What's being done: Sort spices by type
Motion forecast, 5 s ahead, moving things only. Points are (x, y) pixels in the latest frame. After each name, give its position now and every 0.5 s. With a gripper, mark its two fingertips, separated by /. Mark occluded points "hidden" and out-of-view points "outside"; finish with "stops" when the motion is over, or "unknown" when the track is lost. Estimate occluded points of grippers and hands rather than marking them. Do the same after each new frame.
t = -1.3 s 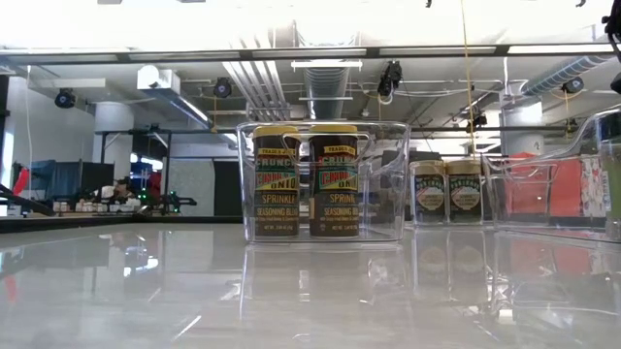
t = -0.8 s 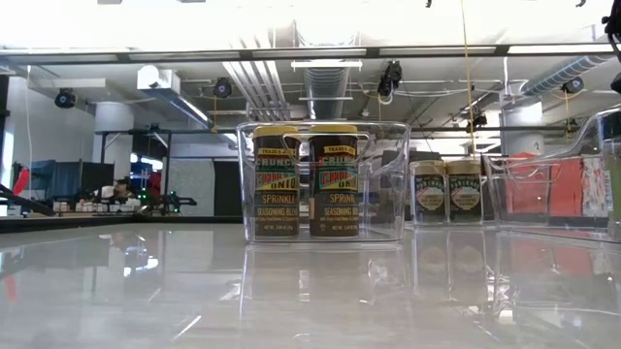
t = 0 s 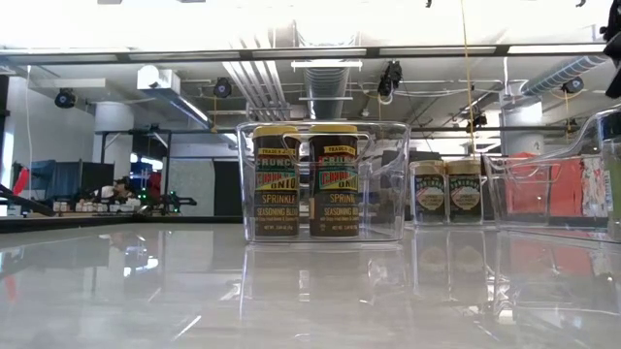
robot's left gripper: outside outside outside outside outside outside outside (140, 12)/outside (136, 4)/outside (138, 32)/outside (143, 46)/(96, 8)
robot's right gripper: outside (613, 9)/(575, 42) outside outside outside outside (513, 9)/(512, 10) (492, 27)/(491, 28) (479, 52)/(479, 53) (496, 59)/(496, 60) (490, 64)/(490, 65)

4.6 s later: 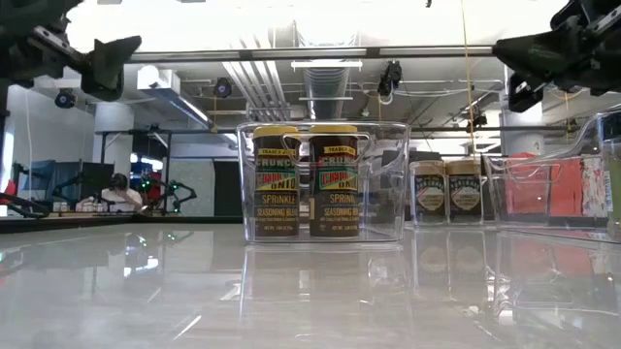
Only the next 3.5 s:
robot's left gripper: (136, 36)/outside (146, 59)/(101, 24) (149, 84)/(109, 52) stops

